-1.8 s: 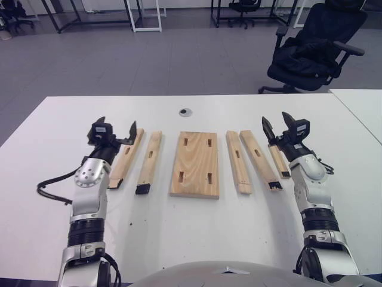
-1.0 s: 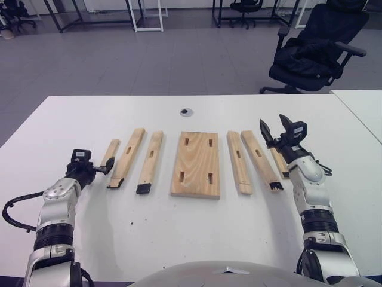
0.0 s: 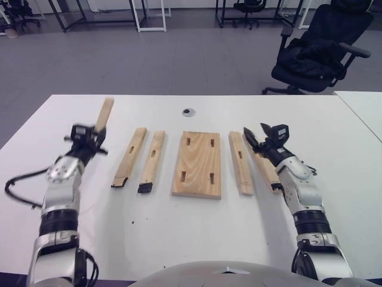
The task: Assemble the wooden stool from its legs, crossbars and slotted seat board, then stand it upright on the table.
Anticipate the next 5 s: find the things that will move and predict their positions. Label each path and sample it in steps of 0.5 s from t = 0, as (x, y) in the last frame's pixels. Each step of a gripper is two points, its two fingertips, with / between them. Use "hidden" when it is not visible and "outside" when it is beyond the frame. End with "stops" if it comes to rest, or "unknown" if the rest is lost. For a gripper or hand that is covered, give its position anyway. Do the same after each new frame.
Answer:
short wooden crossbar: (103, 118) (188, 98) (232, 101) (254, 129) (261, 141) (255, 142) (245, 142) (244, 143) (248, 142) (248, 142) (233, 128)
slotted wooden leg: (241, 163) (240, 162) (239, 162) (239, 162) (239, 162) (240, 162) (240, 163) (241, 163) (242, 162) (240, 160) (220, 139)
left gripper: (94, 126)/(106, 127) (172, 107)/(182, 114) (201, 114)/(210, 125) (177, 122)/(191, 130) (163, 126)/(180, 130) (164, 128)/(181, 132) (163, 129)/(180, 133) (163, 129)/(180, 133) (163, 126)/(180, 129) (163, 123)/(181, 126) (178, 114)/(191, 113)
right gripper: (244, 127)/(261, 123) (234, 83)/(245, 84) (241, 80)/(248, 82) (264, 112)/(271, 115) (271, 127)/(277, 130) (262, 127)/(269, 130) (245, 128)/(254, 130) (237, 137)/(251, 136) (233, 156)/(252, 153) (234, 166)/(251, 163) (223, 153)/(236, 145)

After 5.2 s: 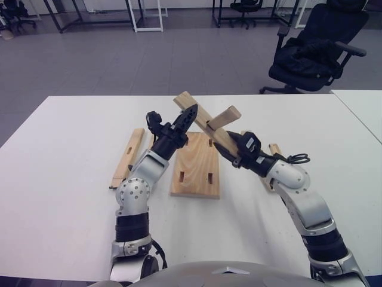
slotted wooden seat board: (196, 164) (196, 164) (196, 165) (196, 165) (195, 168) (208, 163) (213, 159) stops
short wooden crossbar: (224, 118) (219, 135) (183, 147) (171, 148) (185, 156) (210, 153) (216, 150) stops
wooden leg with black-taped tip: (150, 162) (150, 162) (150, 163) (150, 163) hidden (151, 163) (150, 163) (150, 163) (150, 157) (177, 57) (226, 43)
slotted wooden leg: (208, 126) (202, 141) (159, 154) (144, 158) (154, 156) (179, 146) (185, 142) stops
left gripper: (189, 108)/(197, 105) (186, 119)/(191, 117) (143, 133)/(148, 130) (128, 139)/(134, 136) (140, 138)/(152, 134) (169, 131)/(185, 127) (109, 16)/(148, 11) (130, 161)/(154, 161) (140, 169)/(155, 170) (156, 81)/(177, 89) (189, 61)/(211, 76)
right gripper: (214, 143)/(227, 131) (209, 155)/(222, 141) (234, 165)/(250, 155) (240, 168)/(256, 159) (238, 168)/(253, 159) (232, 164)/(247, 154) (237, 162)/(252, 152) (244, 166)/(260, 158) (243, 167)/(258, 158) (255, 17)/(271, 14) (253, 0)/(267, 0)

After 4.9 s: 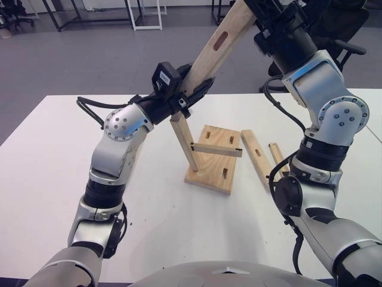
slotted wooden seat board: (213, 158) (213, 158) (211, 159) (209, 158) (208, 157) (207, 155) stops
wooden leg with black-taped tip: (218, 45) (257, 35) (269, 107) (276, 144) (274, 130) (270, 125) (263, 138) (257, 136) (252, 136) (246, 136) (242, 139)
slotted wooden leg: (186, 141) (186, 141) (182, 140) (182, 141) (186, 145) (190, 148) (190, 148) (190, 148) (190, 147) (190, 147) (184, 147)
left gripper: (192, 64)/(214, 78) (176, 48)/(196, 68) (164, 114)/(183, 126) (157, 154)/(176, 162) (156, 154)/(175, 163) (158, 149)/(177, 157) (169, 140)/(188, 148) (171, 140)/(189, 148) (171, 140)/(189, 148) (171, 140)/(189, 148) (143, 118)/(171, 120)
right gripper: (244, 0)/(258, 0) (290, 0)/(303, 0) (295, 79)/(305, 81) (297, 121)/(304, 123) (292, 106)/(300, 109) (285, 100)/(293, 102) (275, 111)/(283, 113) (264, 111)/(274, 113) (251, 121)/(265, 121) (238, 131)/(257, 129) (234, 123)/(257, 118)

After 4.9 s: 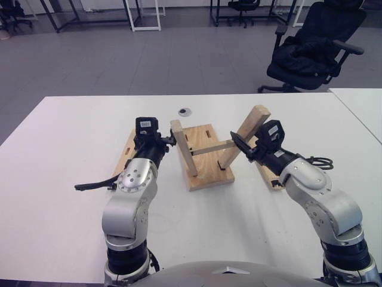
slotted wooden seat board: (205, 157) (203, 156) (202, 156) (203, 159) (202, 178) (205, 185) (203, 174) (209, 164) (206, 158) (205, 156) (205, 155)
short wooden crossbar: (214, 147) (210, 148) (206, 149) (201, 152) (176, 164) (172, 158) (176, 135) (216, 117) (214, 111) (208, 110) (205, 109)
wooden leg with black-taped tip: (243, 138) (239, 141) (236, 144) (225, 145) (169, 148) (173, 136) (187, 116) (201, 107) (193, 106) (187, 106) (184, 106)
slotted wooden leg: (184, 148) (180, 147) (177, 146) (178, 151) (182, 186) (164, 177) (157, 147) (231, 121) (237, 110) (231, 107) (227, 106)
left gripper: (147, 125)/(174, 128) (124, 88)/(157, 90) (117, 63)/(153, 64) (155, 91)/(180, 95) (108, 143)/(131, 153) (140, 165)/(157, 175) (132, 149)/(146, 165) (164, 145)/(178, 159) (170, 153)/(183, 169) (156, 148)/(170, 160) (138, 140)/(157, 145)
right gripper: (230, 132)/(254, 127) (249, 89)/(271, 82) (259, 63)/(278, 56) (231, 105)/(242, 100) (196, 144)/(204, 126) (235, 181)/(237, 165) (239, 169)/(244, 155) (228, 183)/(232, 169) (226, 181)/(231, 167) (240, 174)/(249, 164) (258, 168)/(271, 163)

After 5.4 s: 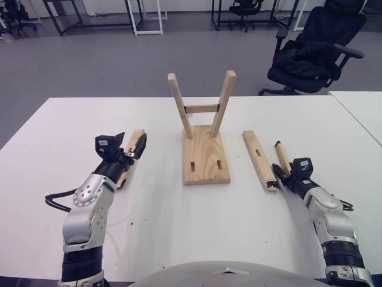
short wooden crossbar: (284, 160) (280, 107) (245, 79) (196, 89) (195, 101) (114, 126) (107, 132) (114, 137) (113, 139) (111, 140) (108, 140)
slotted wooden leg: (127, 158) (127, 158) (127, 158) hidden hidden (127, 158) (127, 158) (128, 158) (123, 160) (120, 161) (117, 161)
left gripper: (124, 133)/(146, 133) (140, 94)/(153, 91) (162, 67)/(170, 63) (181, 69)/(189, 67) (180, 85)/(187, 84) (105, 114)/(112, 111) (97, 122)/(103, 120) (105, 127)/(111, 125) (106, 130)/(113, 128) (105, 134)/(116, 132) (99, 142)/(119, 140)
right gripper: (273, 164)/(289, 163) (278, 115)/(289, 111) (254, 91)/(258, 82) (213, 104)/(211, 89) (212, 115)/(211, 97) (273, 112)/(294, 104) (272, 129)/(290, 124) (268, 130)/(285, 125) (268, 132)/(285, 127) stops

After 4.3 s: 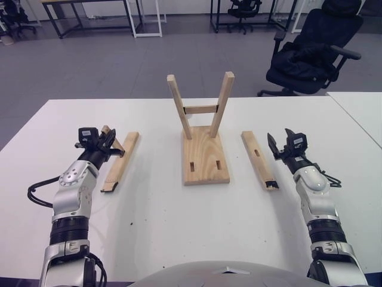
slotted wooden seat board: (204, 155) (205, 154) (205, 154) (205, 154) (205, 154) (205, 154) (205, 154) (205, 154) (205, 154) (207, 153) (213, 152)
short wooden crossbar: (201, 109) (201, 109) (202, 108) (202, 108) (202, 108) (202, 108) (202, 108) (202, 108) (201, 108) (203, 108) (208, 107)
short wooden crossbar: (113, 141) (110, 140) (106, 140) (94, 117) (81, 94) (100, 77) (166, 71) (191, 83) (225, 123) (231, 132) (228, 135)
slotted wooden leg: (121, 161) (118, 161) (116, 161) (110, 136) (105, 112) (127, 94) (189, 86) (211, 97) (247, 130) (256, 137) (256, 135)
wooden leg with black-taped tip: (180, 107) (181, 106) (181, 105) (181, 105) (181, 105) (181, 105) (181, 105) (181, 105) (180, 105) (182, 105) (188, 105)
left gripper: (107, 132)/(115, 129) (101, 139)/(118, 137) (95, 146)/(121, 145) (92, 133)/(115, 133) (89, 120)/(110, 121) (110, 109)/(128, 113) (168, 100)/(184, 112) (176, 103)/(191, 116) (144, 110)/(165, 120) (134, 112)/(157, 120) (136, 112)/(159, 120)
right gripper: (267, 133)/(285, 129) (268, 134)/(286, 129) (269, 135)/(288, 130) (263, 113)/(280, 110) (257, 91)/(273, 89) (248, 67)/(263, 66) (235, 38)/(249, 39) (241, 55)/(252, 57) (267, 98)/(277, 100) (275, 108)/(286, 113) (268, 107)/(283, 112)

